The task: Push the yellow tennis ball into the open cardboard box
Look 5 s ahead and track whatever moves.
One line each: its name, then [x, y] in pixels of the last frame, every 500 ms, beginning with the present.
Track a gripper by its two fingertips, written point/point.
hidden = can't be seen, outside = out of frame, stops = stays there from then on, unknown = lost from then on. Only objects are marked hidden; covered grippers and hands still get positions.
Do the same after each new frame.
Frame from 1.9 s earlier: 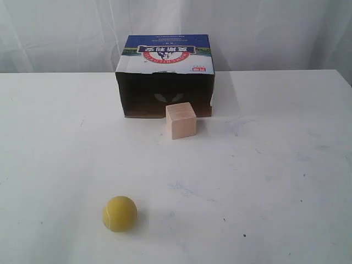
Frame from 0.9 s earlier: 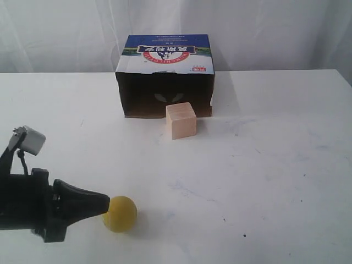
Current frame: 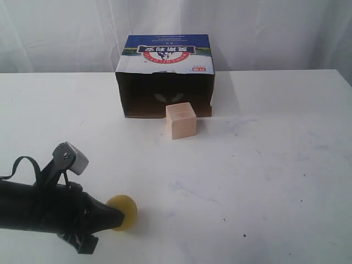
yellow tennis ball: [120, 213] [132, 188] [136, 178] [141, 167] [143, 158] [141, 149] [146, 137] [153, 121] [153, 101] [148, 85] [146, 78]
robot's left gripper: [119, 219]/[120, 220] [131, 195]/[132, 196] [146, 154]/[147, 155] [155, 147]/[156, 148] [154, 145]/[155, 146] [153, 125]/[154, 126] [154, 103]/[155, 104] [160, 146]/[161, 146] [164, 104]/[165, 105] [163, 109]/[164, 109] [156, 122]/[157, 123]

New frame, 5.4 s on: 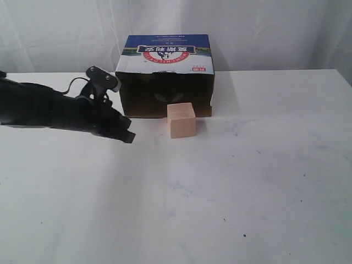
yellow tennis ball: [145, 74] [155, 76] [162, 81] [167, 82] [165, 80] [157, 77] [146, 78] [151, 78] [159, 79] [157, 81] [152, 80]
robot's left gripper: [129, 123]/[130, 123] [15, 92]/[18, 92] outside outside outside outside outside outside outside stops

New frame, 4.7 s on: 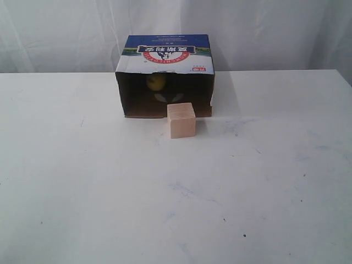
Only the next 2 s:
yellow tennis ball: [156, 81] [150, 80] [146, 79] [151, 78] [149, 80]

